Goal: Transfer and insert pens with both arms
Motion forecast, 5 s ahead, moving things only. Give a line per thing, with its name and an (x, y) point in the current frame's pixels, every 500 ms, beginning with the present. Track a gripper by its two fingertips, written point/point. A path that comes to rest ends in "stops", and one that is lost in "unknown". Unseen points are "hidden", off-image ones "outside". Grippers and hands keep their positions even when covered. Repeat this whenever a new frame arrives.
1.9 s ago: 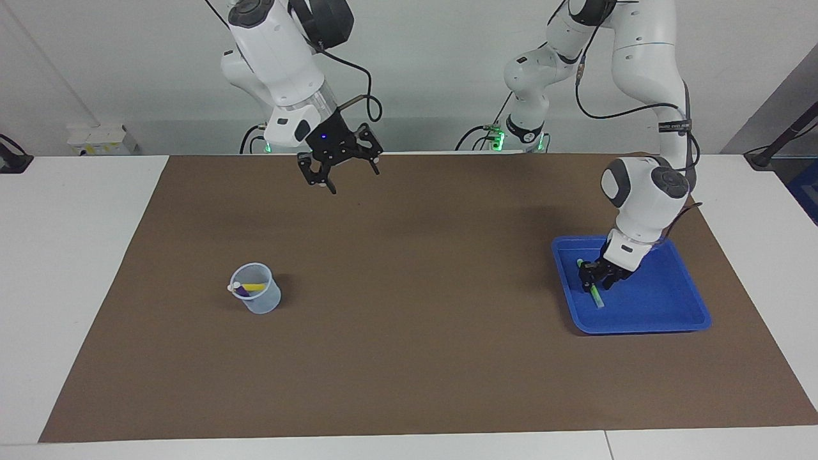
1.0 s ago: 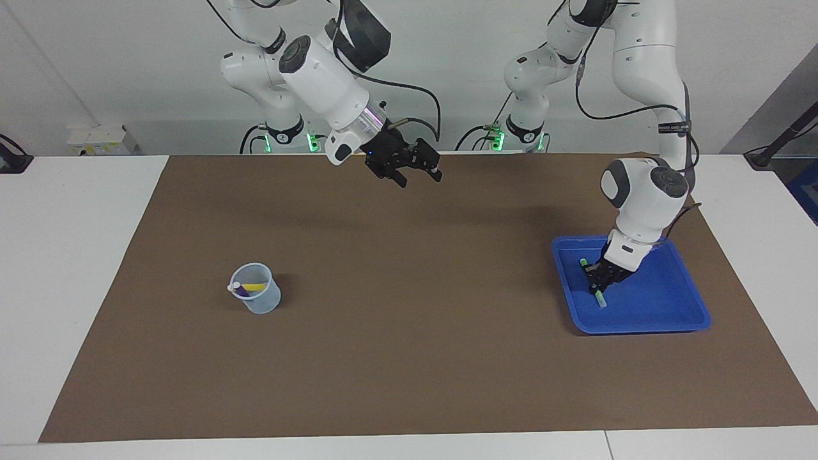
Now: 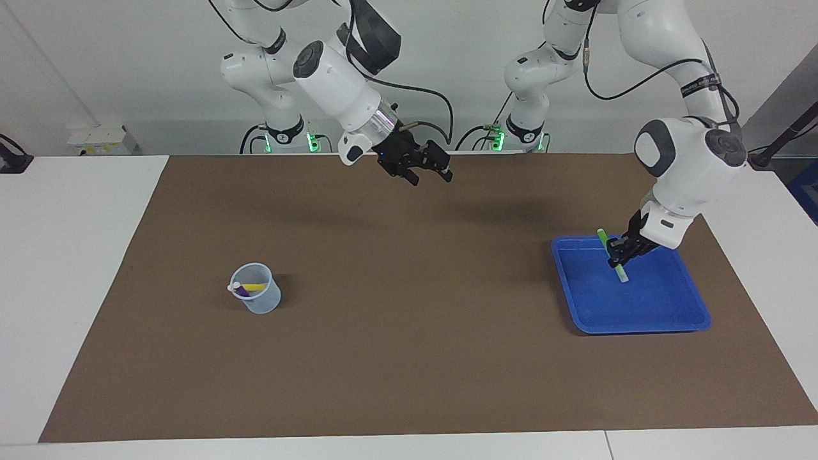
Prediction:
green pen: (612, 256) (591, 207) (562, 187) (530, 189) (486, 198) (471, 197) stops
robot's left gripper: (613, 267)/(619, 265) (595, 221)/(601, 220) (564, 198)/(568, 195) (513, 203)/(514, 199) (490, 211)/(489, 206) (476, 209)/(476, 204) stops
robot's right gripper: (419, 182)/(450, 178) (418, 182)/(449, 178) (424, 180)/(453, 177) (428, 178)/(457, 175) (435, 176)/(464, 172) (457, 176)/(483, 171) (456, 182)/(480, 175) (447, 195)/(469, 187) (450, 193)/(471, 186) (458, 192)/(466, 189) (459, 192)/(465, 190)

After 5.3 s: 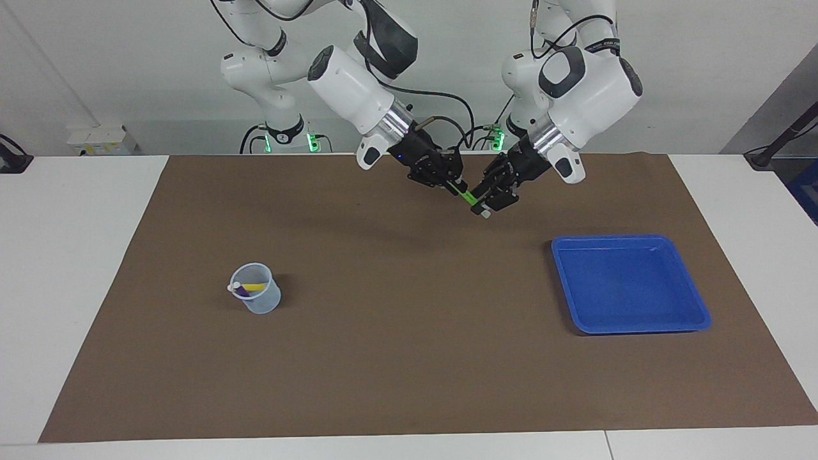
green pen: (468, 197) (450, 197) (408, 210) (339, 231) (303, 244) (257, 275) (262, 280) stops
robot's left gripper: (475, 213)/(474, 198) (488, 213)/(483, 188) (507, 212)/(514, 190) (539, 207)/(572, 199) (568, 206)/(605, 203) (604, 207)/(642, 203) (606, 208)/(643, 204) (627, 213)/(664, 208) (639, 207)/(679, 203) (627, 207)/(666, 204) (602, 205)/(643, 203)
robot's right gripper: (459, 192)/(465, 190) (443, 193)/(450, 191) (391, 210)/(398, 207) (330, 230)/(337, 225) (272, 250)/(278, 244) (248, 270)/(253, 265) (239, 279)/(249, 270) (236, 279)/(255, 260) (256, 226)/(292, 203) (261, 201)/(300, 181) (265, 204)/(305, 188)

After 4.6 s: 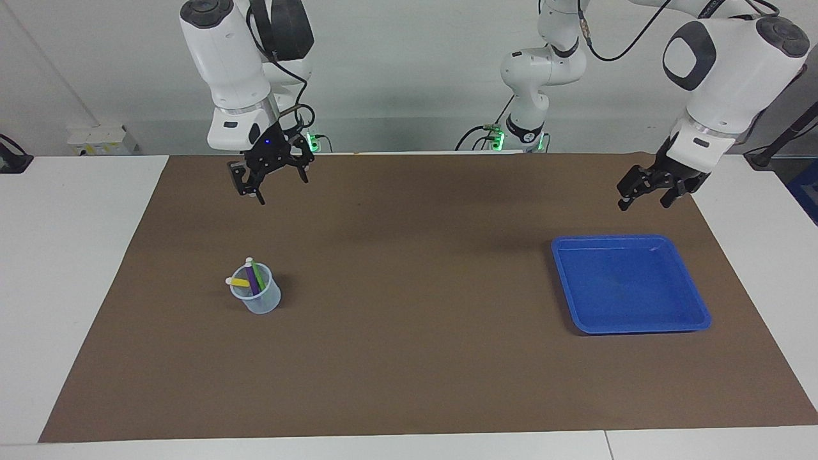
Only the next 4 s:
robot's left gripper: (625, 207)/(664, 204) (603, 205)/(644, 203) (608, 204)/(648, 201) stops
robot's right gripper: (263, 201)/(303, 181) (263, 201)/(304, 186) (241, 194)/(284, 181) (206, 196)/(251, 186) (204, 196)/(249, 186) stops

